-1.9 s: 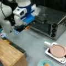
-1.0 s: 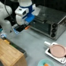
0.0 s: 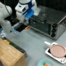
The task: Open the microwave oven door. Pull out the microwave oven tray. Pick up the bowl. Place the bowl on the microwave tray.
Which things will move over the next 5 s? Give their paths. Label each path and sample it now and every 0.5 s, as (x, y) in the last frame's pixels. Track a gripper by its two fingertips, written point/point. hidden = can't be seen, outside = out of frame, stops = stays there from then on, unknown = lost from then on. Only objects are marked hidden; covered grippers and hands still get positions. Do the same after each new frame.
glass oven door: (40, 26) (40, 26) (40, 26) (40, 26) (40, 26) (40, 26) (40, 26) (40, 26) (40, 26) (39, 26) (38, 26)
gripper: (26, 21)/(32, 15) (28, 18)/(34, 12) (29, 17)/(35, 11) (32, 16)/(37, 10) (34, 16)/(39, 10) (35, 17)/(41, 11) (37, 16)/(42, 11) (37, 17)/(43, 12) (38, 18)/(43, 13) (38, 19)/(43, 13) (35, 23)/(40, 16)

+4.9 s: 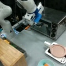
glass oven door: (38, 26) (37, 27) (36, 28) (35, 30) (35, 31) (34, 32) (34, 34) (34, 35) (34, 35) (34, 36) (34, 36)
gripper: (36, 22)/(40, 16) (34, 24)/(38, 17) (31, 26)/(34, 19) (31, 30)/(34, 22) (32, 31)/(35, 24) (32, 33)/(34, 25) (30, 37)/(32, 29) (29, 37)/(31, 29) (29, 38)/(31, 30) (28, 38)/(30, 30) (29, 35)/(31, 27)

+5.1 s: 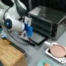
gripper: (30, 34)/(31, 26) (32, 32)/(32, 24) (34, 30)/(33, 22) (36, 29)/(35, 22) (38, 30)/(36, 23) (39, 31)/(37, 24) (40, 29)/(38, 23) (41, 29)/(38, 22) (41, 29)/(39, 22) (41, 27)/(39, 23) (40, 26)/(39, 25)

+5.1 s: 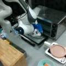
metal oven tray: (43, 25) (42, 26) (41, 27) (40, 27) (40, 28) (40, 28) stops
gripper: (40, 26)/(39, 25) (38, 28)/(37, 27) (36, 29)/(36, 28) (36, 29)/(35, 28) (35, 30)/(35, 29) (35, 30)/(35, 29) (36, 32)/(34, 27) (35, 33)/(34, 25) (34, 30)/(35, 22) (32, 28)/(34, 21) (29, 27)/(32, 20)

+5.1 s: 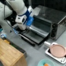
gripper: (28, 28)/(32, 21) (27, 31)/(32, 24) (31, 31)/(36, 24) (34, 37)/(39, 30) (32, 41)/(38, 34) (30, 48)/(37, 40) (29, 57)/(37, 48) outside/(40, 58) outside/(40, 64) outside outside

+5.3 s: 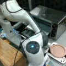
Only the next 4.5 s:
teal bowl with carrot: (46, 65) (46, 65) (46, 65) (46, 64) (47, 64) (47, 63) (46, 54) (45, 44) (43, 35) (38, 31)
gripper: outside outside outside outside outside outside (43, 60)/(44, 60) (43, 46)/(43, 46) (39, 40)/(39, 40) (32, 35)/(32, 35)

